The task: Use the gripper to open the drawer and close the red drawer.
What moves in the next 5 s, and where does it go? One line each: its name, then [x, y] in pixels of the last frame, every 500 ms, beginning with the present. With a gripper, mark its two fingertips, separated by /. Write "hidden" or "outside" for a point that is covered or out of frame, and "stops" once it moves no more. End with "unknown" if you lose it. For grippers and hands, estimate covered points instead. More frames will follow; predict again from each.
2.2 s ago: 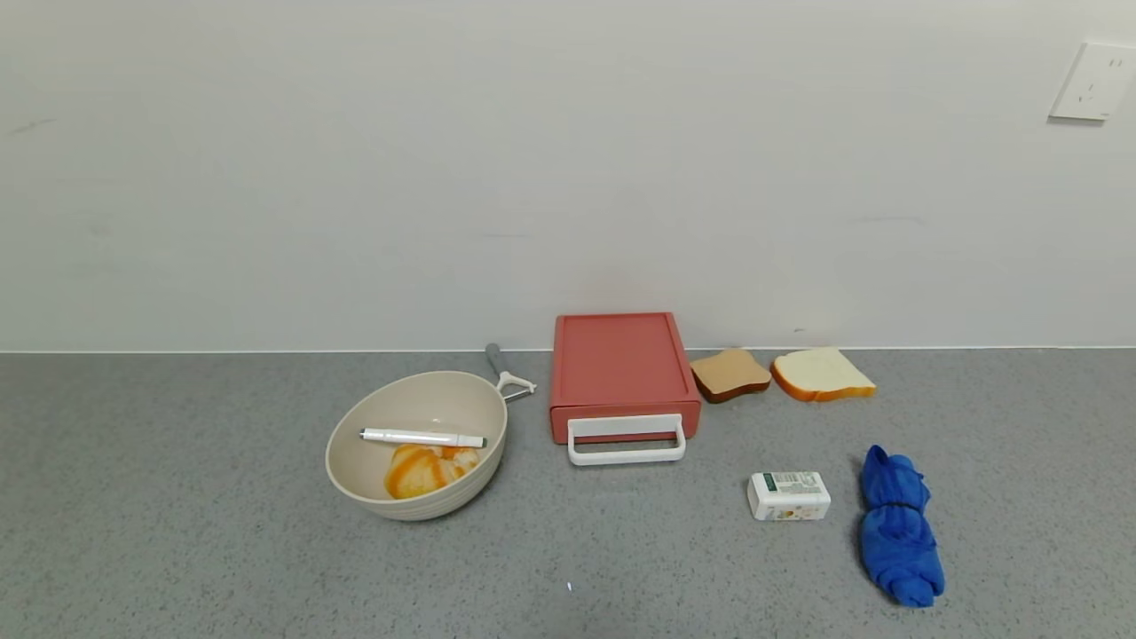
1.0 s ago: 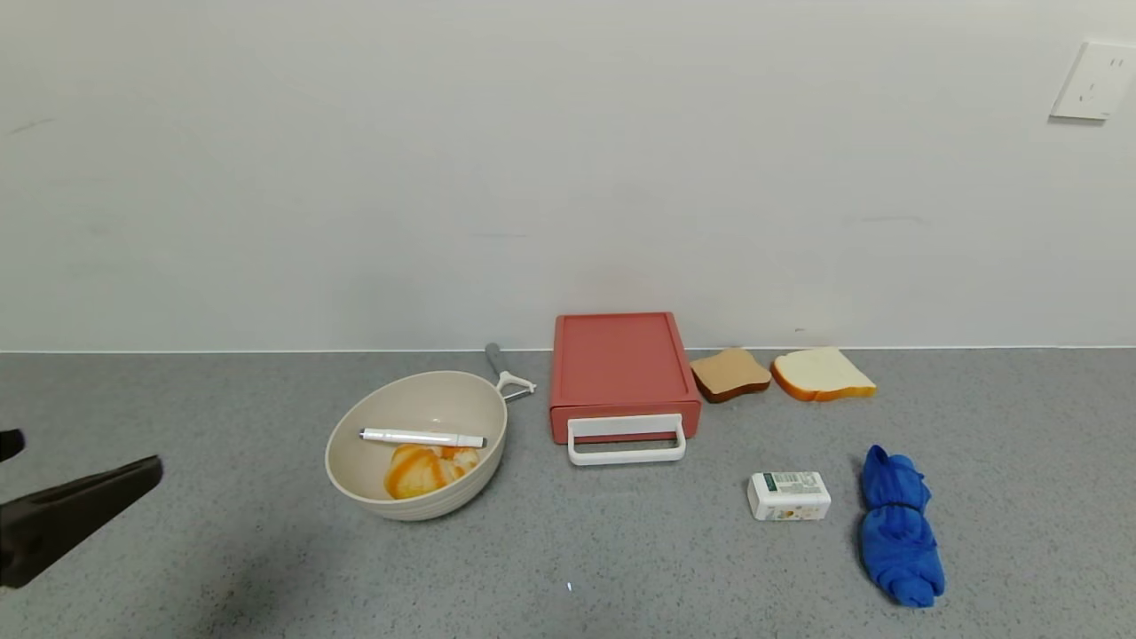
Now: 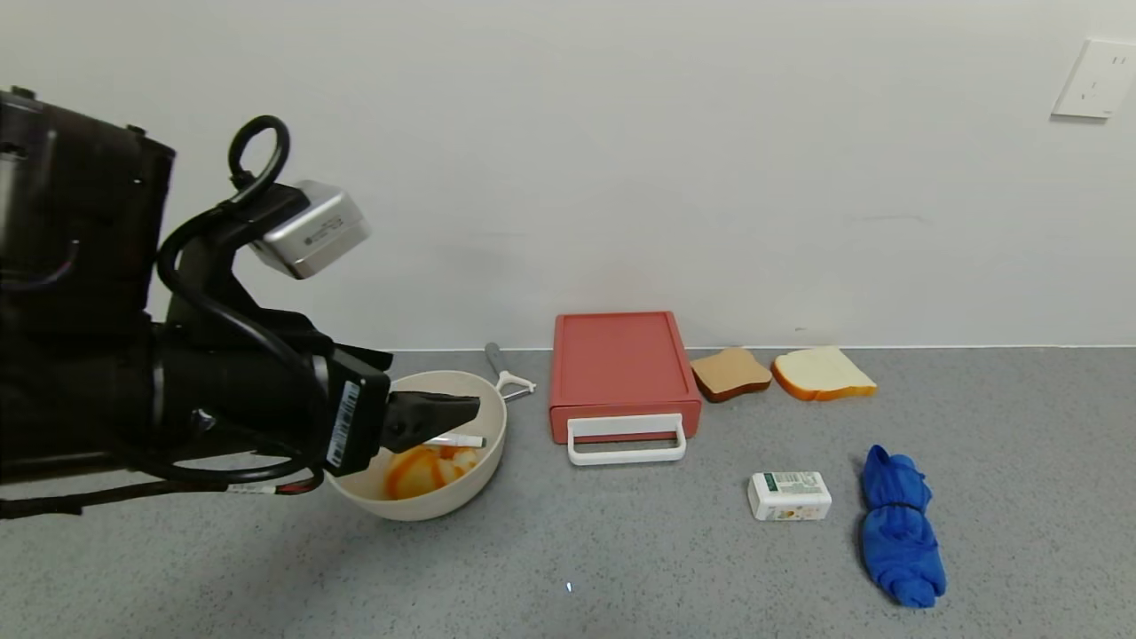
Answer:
red drawer with white handle: [623, 387] [623, 387] [623, 387] [623, 387] [623, 387] [623, 387] [623, 388] [623, 389] [623, 396] [625, 414] [627, 433]
robot's left gripper: [395, 370]/[478, 414] [468, 395]/[474, 399] [495, 375]/[500, 377] [571, 375]/[576, 375] [622, 408]/[626, 408] [635, 428]/[640, 428] [635, 438]/[639, 438] [633, 443]/[637, 443] [629, 464]/[633, 464] [626, 489]/[630, 488] [630, 520]/[635, 520]

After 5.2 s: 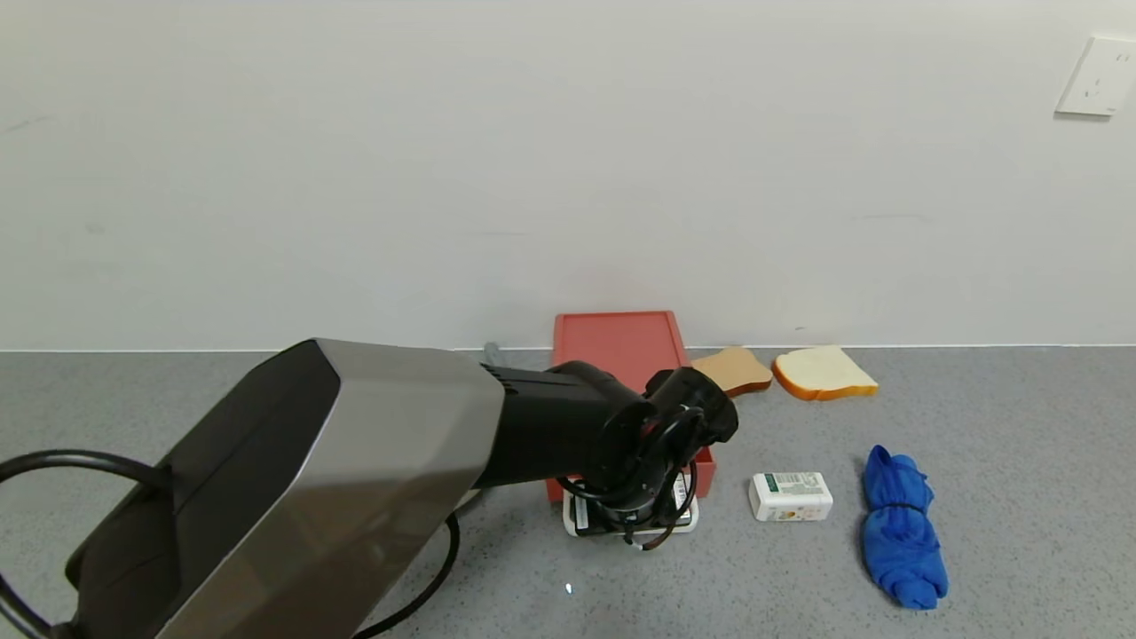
red drawer with white handle: [628, 440] [631, 464] [632, 482] [634, 492] stops
robot's left gripper: [631, 532]/[635, 532] [634, 564]/[639, 564] [634, 584]/[639, 584] [635, 584]/[641, 584] [613, 558]/[619, 558] [573, 509]/[579, 510] [482, 455]/[486, 456] [453, 449]/[457, 451] [453, 452]/[457, 454] [474, 450]/[479, 451] [549, 481]/[555, 481]

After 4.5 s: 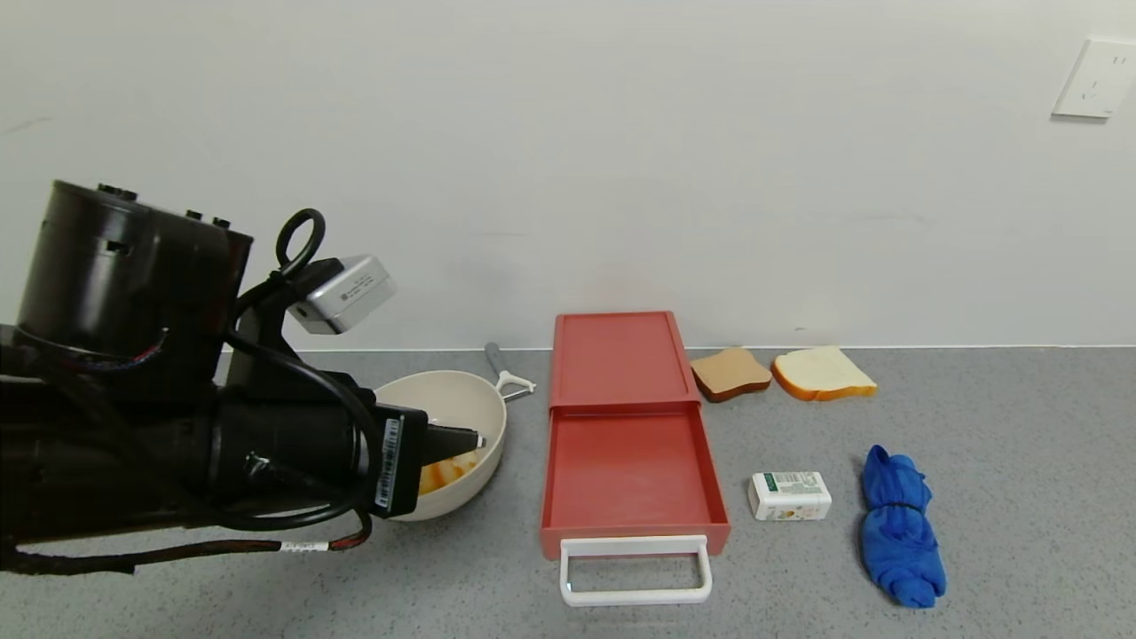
red drawer with white handle: [634, 492] [634, 492] [634, 492] [634, 492] [634, 492] [634, 492] [634, 492] [634, 492] [633, 483] [631, 467] [629, 449]
robot's left gripper: [471, 449]/[476, 450] [544, 476]/[550, 476] [597, 556]/[604, 557] [624, 618]/[630, 618] outside outside outside [625, 635]/[630, 635] [622, 615]/[627, 615] [620, 580]/[625, 580] [620, 553]/[625, 553]

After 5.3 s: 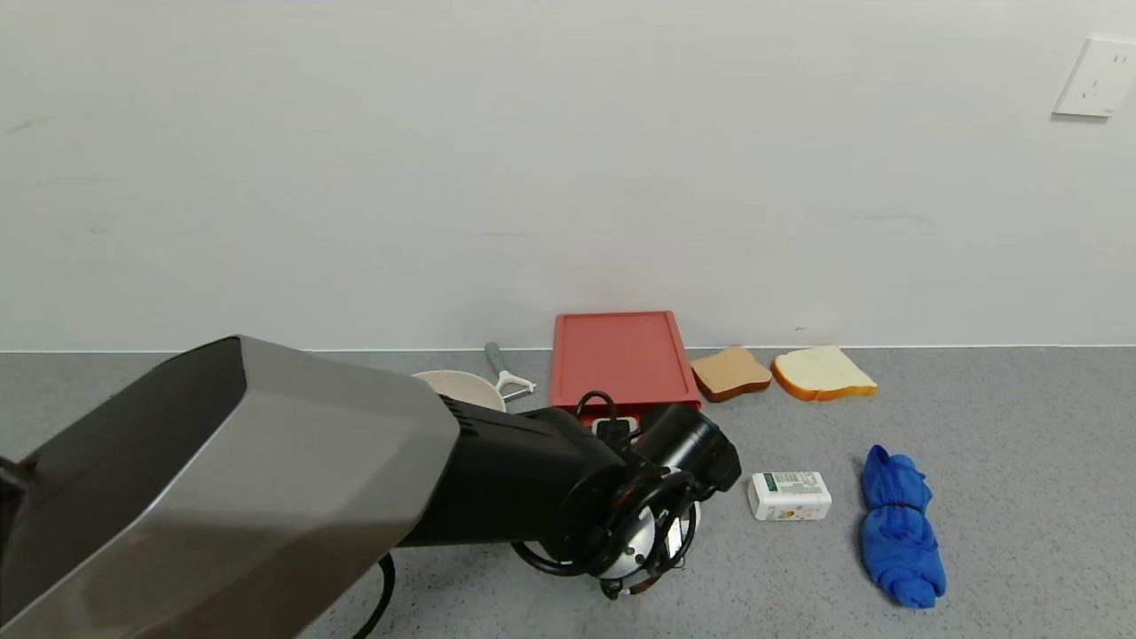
red drawer with white handle: [628, 440] [627, 424] [625, 408] [624, 395] stops
robot's left gripper: [620, 545]/[625, 545] [620, 526]/[625, 525] [617, 502]/[621, 502] [617, 478]/[621, 478] [616, 468]/[620, 468] [617, 465]/[621, 465] [616, 460]/[620, 460] [603, 459]/[608, 459] [553, 436]/[559, 437] [469, 463]/[474, 466] [369, 471]/[373, 475]

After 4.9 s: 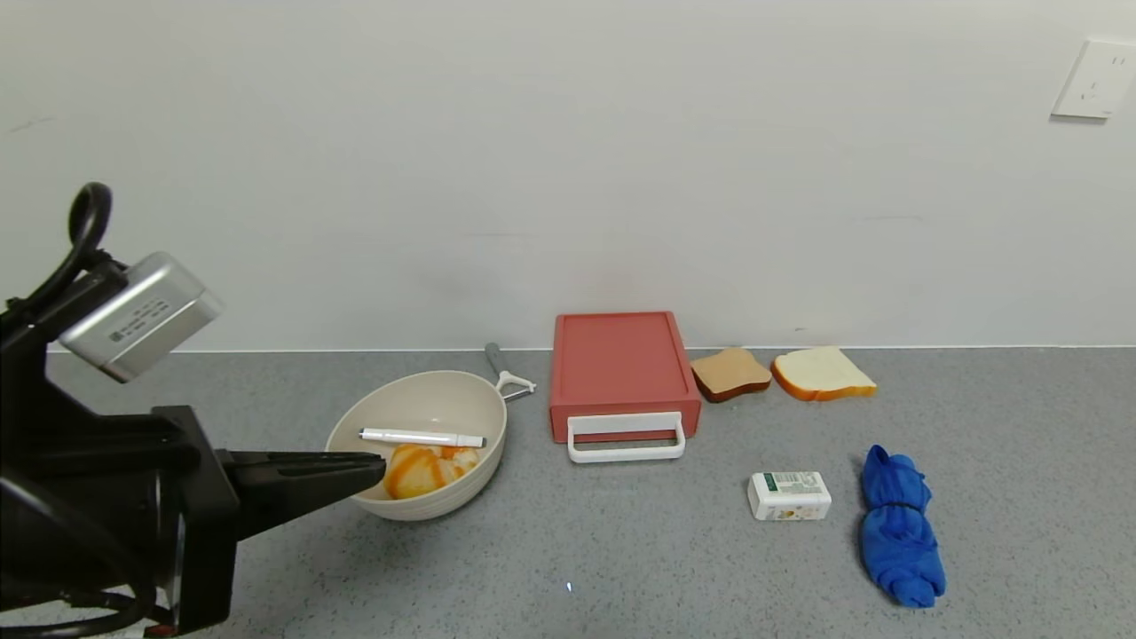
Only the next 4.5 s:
robot's left gripper: [389, 477]/[393, 481] [346, 461]/[364, 479] [325, 445]/[377, 495] [278, 427]/[351, 489] [146, 440]/[245, 511] outside/[39, 553] outside outside outside outside

